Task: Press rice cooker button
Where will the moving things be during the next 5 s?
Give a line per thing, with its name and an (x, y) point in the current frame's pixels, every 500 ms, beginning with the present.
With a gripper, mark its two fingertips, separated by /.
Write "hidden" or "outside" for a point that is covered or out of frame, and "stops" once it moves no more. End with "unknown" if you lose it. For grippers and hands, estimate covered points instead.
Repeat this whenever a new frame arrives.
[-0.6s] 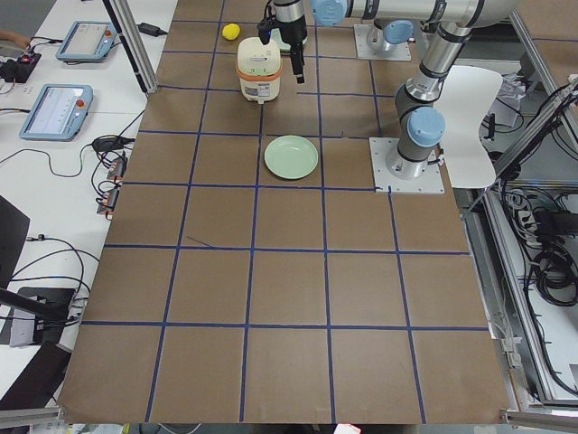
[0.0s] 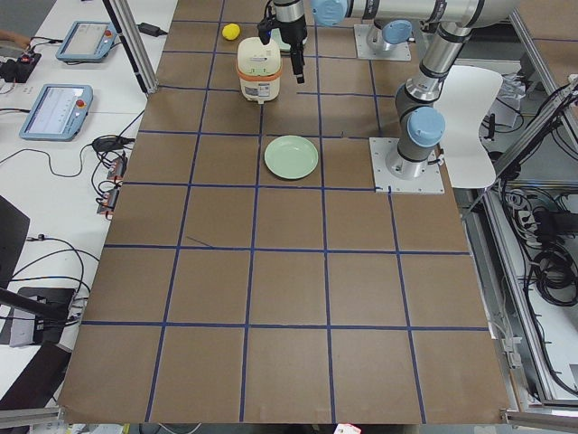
left gripper: outside outside outside outside (262, 22)/(262, 21) (260, 25)/(261, 24) (255, 29)/(257, 28) (252, 33)/(254, 32) (250, 37)/(252, 36) stops

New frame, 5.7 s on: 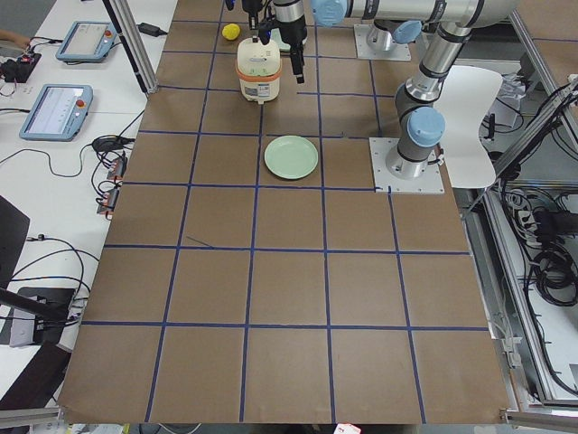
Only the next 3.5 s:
left gripper: (254, 42)/(256, 42) (251, 25)/(253, 24) (249, 8)/(251, 7) outside outside outside outside outside

